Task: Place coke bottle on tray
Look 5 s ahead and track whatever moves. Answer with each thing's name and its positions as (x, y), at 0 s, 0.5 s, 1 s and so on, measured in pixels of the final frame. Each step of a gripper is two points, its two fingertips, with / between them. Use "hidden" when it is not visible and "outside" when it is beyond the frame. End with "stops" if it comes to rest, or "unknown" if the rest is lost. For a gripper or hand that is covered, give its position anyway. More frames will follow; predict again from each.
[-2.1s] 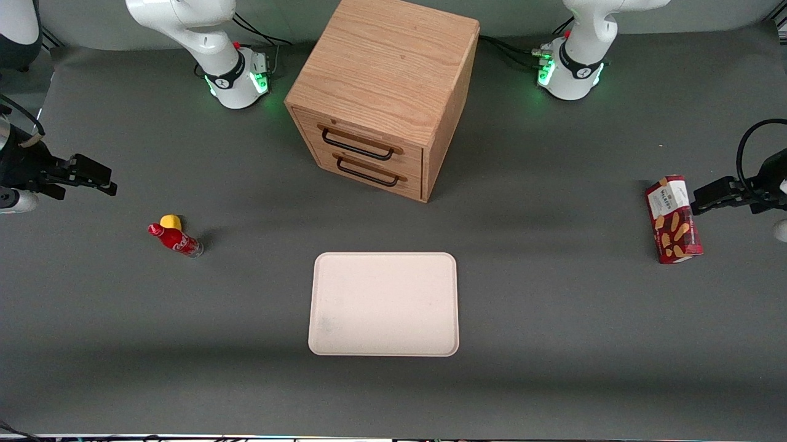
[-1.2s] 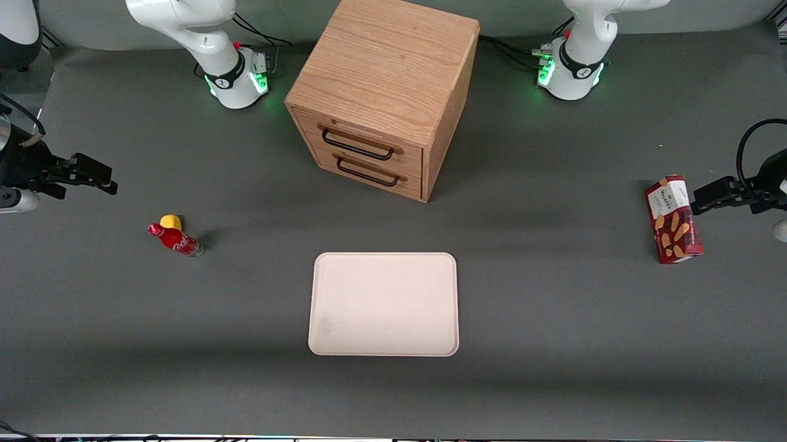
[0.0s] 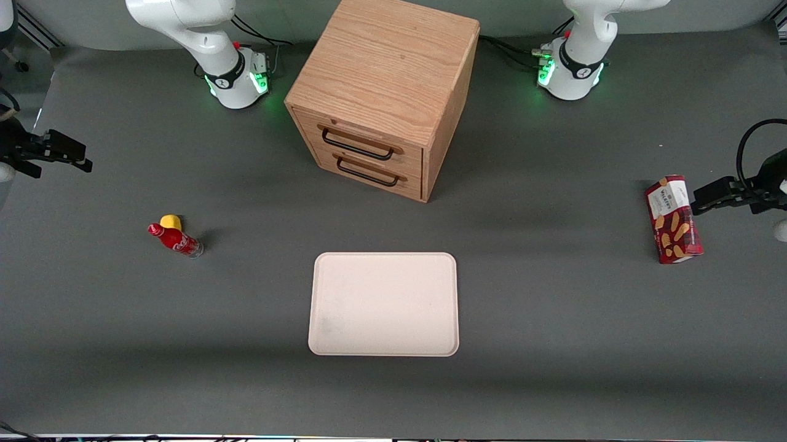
red coke bottle: (177, 241) (177, 241) (177, 241) (177, 241) (177, 241) (177, 241) (177, 241) (177, 241) (177, 241) (177, 239) (140, 233)
gripper: (42, 174)/(89, 169) (52, 175)/(98, 170) (65, 184)/(109, 179) (89, 205)/(130, 200) (114, 220)/(152, 216) (125, 232)/(161, 228) (138, 237)/(173, 232) (141, 235)/(175, 231) (156, 234)/(170, 232) (154, 233)/(165, 231) (115, 231)/(128, 229)

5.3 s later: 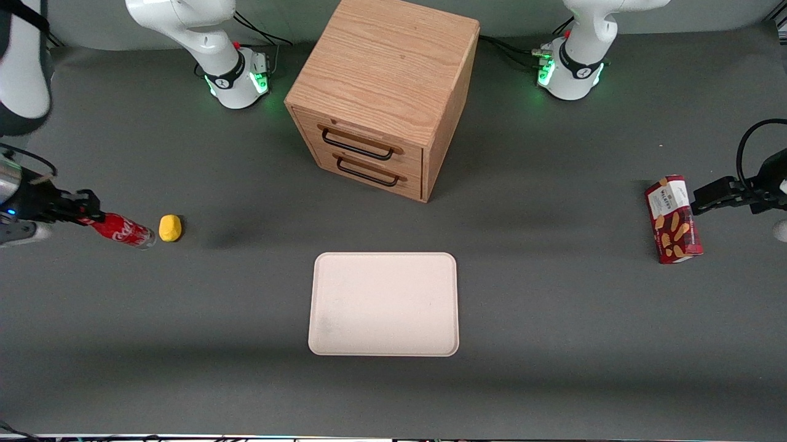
red coke bottle: (120, 230) (80, 202) (108, 201) (190, 214) (263, 225) (302, 243) (316, 280) (320, 304) stops
gripper: (87, 221)/(102, 218) (40, 189)/(57, 186) (72, 190)/(89, 186) (162, 205)/(179, 202) (245, 210)/(261, 209) (281, 227)/(297, 226) (298, 269)/(312, 269) (300, 296)/(314, 297) (305, 299)/(317, 300) (307, 301)/(320, 302) (299, 300)/(328, 302)

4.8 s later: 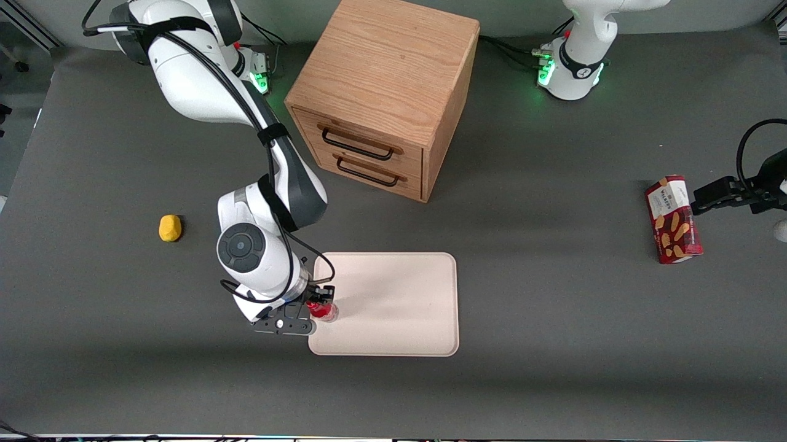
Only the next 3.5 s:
gripper: (303, 301)/(324, 302) (293, 294)/(331, 297) (274, 247)/(317, 249) (231, 188)/(279, 191) (143, 168)/(191, 168) (77, 180)/(123, 175) (76, 180)/(122, 173) (68, 179)/(114, 174)

